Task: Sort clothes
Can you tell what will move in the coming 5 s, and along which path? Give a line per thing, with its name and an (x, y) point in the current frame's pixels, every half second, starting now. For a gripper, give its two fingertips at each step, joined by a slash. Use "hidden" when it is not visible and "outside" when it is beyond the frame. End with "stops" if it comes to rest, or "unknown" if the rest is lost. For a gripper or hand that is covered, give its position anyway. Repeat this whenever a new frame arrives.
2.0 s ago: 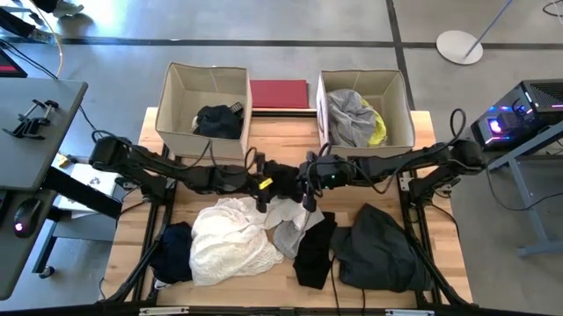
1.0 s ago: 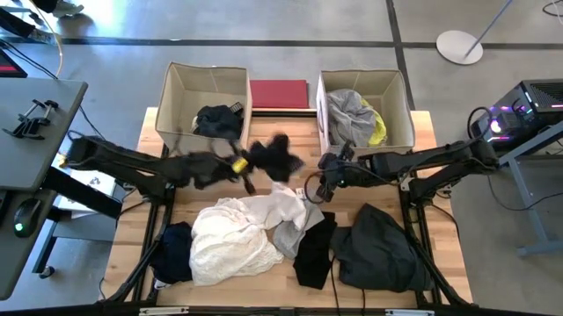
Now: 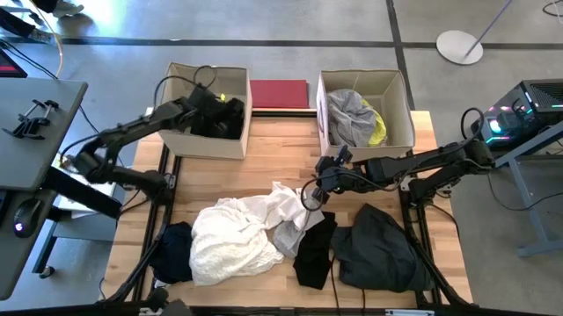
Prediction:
small black garment: (314, 251) (314, 251) (314, 251) (314, 251) (318, 230) (306, 194) (289, 186) (283, 192) (281, 181) (213, 92) (214, 104)
robot's left gripper: (214, 121)/(215, 121) (212, 114)/(219, 120) (219, 100)/(227, 109) (246, 128)/(250, 142) (253, 145)/(256, 160) (264, 158)/(265, 173) (286, 181)/(283, 197) (287, 180)/(286, 194) (281, 177)/(281, 177) (212, 91)/(212, 92) (209, 102)/(210, 102)
robot's right gripper: (313, 175)/(318, 167) (313, 177)/(317, 169) (316, 223)/(316, 213) (316, 256)/(315, 247) (322, 236)/(322, 235) (318, 179)/(318, 178) (286, 189)/(286, 189) (285, 190)/(285, 190) (305, 183)/(308, 173) (306, 189)/(310, 178) (306, 193)/(310, 182)

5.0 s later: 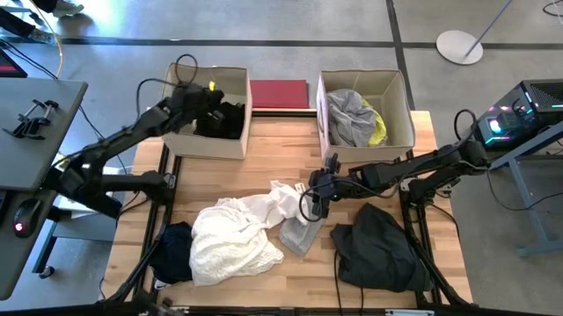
dark gray drawstring shorts: (380, 253) (380, 253) (380, 253) (380, 253) (380, 253) (380, 253) (380, 252) (375, 247) (372, 244) (359, 232) (327, 200)
robot's left gripper: (209, 102)/(210, 102) (202, 98)/(212, 105) (207, 100)/(216, 106) (214, 111)/(219, 115) (214, 96)/(222, 103) (248, 123)/(251, 135) (268, 152)/(268, 165) (271, 157)/(271, 170) (270, 160)/(270, 173) (271, 166)/(270, 180) (275, 171)/(274, 186)
robot's right gripper: (306, 193)/(310, 182) (307, 200)/(310, 188) (307, 198)/(310, 187) (308, 200)/(311, 189) (322, 212)/(325, 201) (360, 263)/(364, 253) (372, 271)/(375, 259) (356, 255)/(362, 237) (363, 261)/(371, 245) (347, 234)/(351, 228) (325, 211)/(326, 208)

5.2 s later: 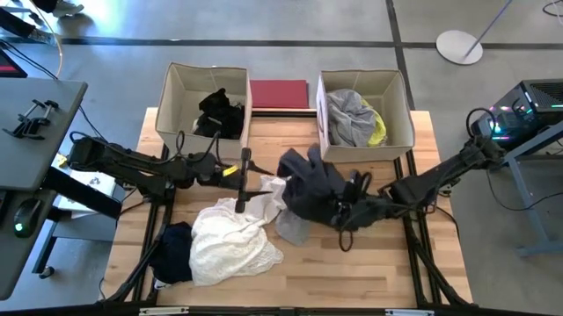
dark gray drawstring shorts: (314, 188) (302, 192) (290, 196) (292, 195) (293, 193) (282, 167) (217, 70) (217, 100) (225, 109) (228, 111) (229, 112)
small light gray garment: (296, 216) (296, 215) (296, 214) (296, 214) (297, 213) (297, 206) stops
beige fabric bin: (205, 111) (205, 111) (205, 111) (205, 111) (205, 111) (205, 111) (205, 111) (205, 111) (215, 111) (219, 111) (220, 111)
robot's left gripper: (275, 176)/(273, 192) (286, 194)/(282, 209) (285, 186)/(282, 201) (282, 191)/(279, 206) (276, 201)/(276, 203) (273, 173)/(273, 175) (196, 85)/(199, 87) (206, 111)/(208, 113) (224, 123)/(226, 126) (218, 100)/(226, 110) (208, 152)/(217, 161)
robot's right gripper: (320, 196)/(322, 192) (288, 198)/(289, 194) (286, 201)/(286, 198) (286, 199)/(287, 195) (285, 199)/(286, 193) (319, 178)/(325, 167) (327, 182)/(334, 172) stops

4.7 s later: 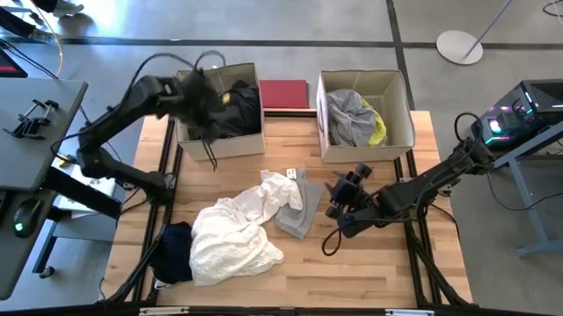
robot's left gripper: (207, 117)/(215, 127) (199, 162)/(210, 169) (211, 159)/(222, 165) (213, 155)/(215, 156) (215, 136)/(215, 136) (201, 104)/(203, 106) (190, 114)/(200, 122) (189, 120)/(199, 128) (202, 149)/(212, 154) (217, 143)/(224, 148) (220, 100)/(220, 100)
robot's right gripper: (326, 181)/(333, 172) (324, 183)/(331, 174) (320, 187)/(326, 177) (318, 187)/(325, 177) (316, 186)/(322, 176) (312, 189)/(318, 178) (311, 191)/(316, 181) (311, 184)/(316, 174) stops

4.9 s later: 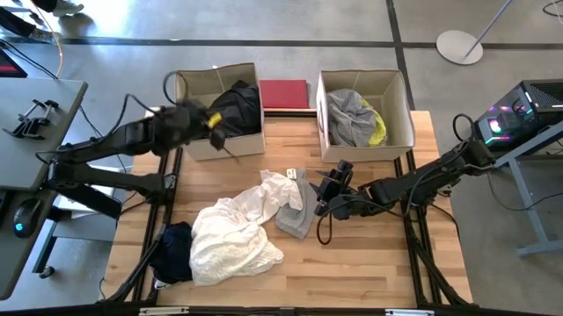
robot's left gripper: (223, 113)/(223, 113) (222, 124)/(222, 126) (216, 175)/(217, 179) (223, 155)/(231, 163) (230, 152)/(234, 155) (235, 136)/(235, 136) (216, 96)/(216, 96) (216, 108)/(219, 110) (200, 108)/(208, 112) (214, 127)/(217, 130) (207, 114)/(209, 116)

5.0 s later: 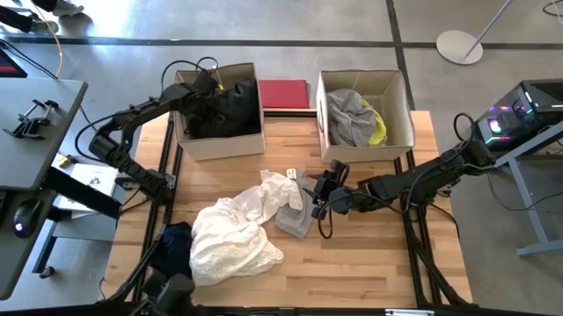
small light gray garment: (298, 205) (298, 205) (298, 205) (298, 205) (298, 205) (298, 205) (308, 210) (324, 196) (348, 120) (353, 111) (351, 108)
small white garment: (265, 197) (265, 197) (265, 197) (265, 197) (265, 197) (265, 197) (274, 200) (284, 203) stops
robot's left gripper: (207, 114)/(209, 116) (207, 109)/(209, 110) (247, 106)/(249, 107) (246, 113)/(247, 114) (244, 126)/(244, 126) (239, 162)/(239, 162) (242, 168)/(242, 168) stops
robot's right gripper: (303, 187)/(308, 177) (303, 186)/(308, 175) (303, 187)/(307, 177) (303, 188)/(307, 178) (300, 200)/(302, 189) (296, 215)/(297, 200) (307, 218)/(310, 209) (331, 204)/(331, 203) (372, 106)/(372, 106) (356, 105)/(356, 104) (343, 128)/(346, 126)

